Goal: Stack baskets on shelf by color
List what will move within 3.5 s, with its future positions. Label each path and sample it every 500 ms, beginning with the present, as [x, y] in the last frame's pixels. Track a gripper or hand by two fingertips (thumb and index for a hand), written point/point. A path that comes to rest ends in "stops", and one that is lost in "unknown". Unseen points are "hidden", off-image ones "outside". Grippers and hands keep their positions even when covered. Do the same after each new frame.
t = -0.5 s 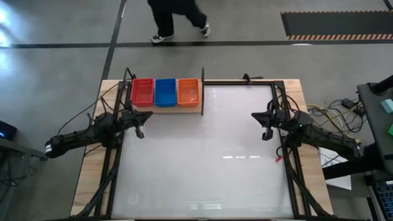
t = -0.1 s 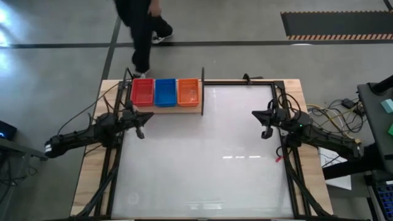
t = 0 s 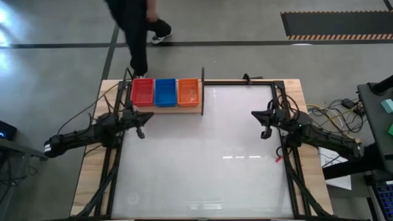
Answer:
hand on the right: [147, 19]/[150, 21] [103, 56]/[107, 59] [58, 94]/[64, 97] outside outside outside outside outside
robot's right gripper: [249, 113]/[249, 113] [250, 109]/[250, 109] [250, 110]/[250, 110] [244, 129]/[244, 129] stops

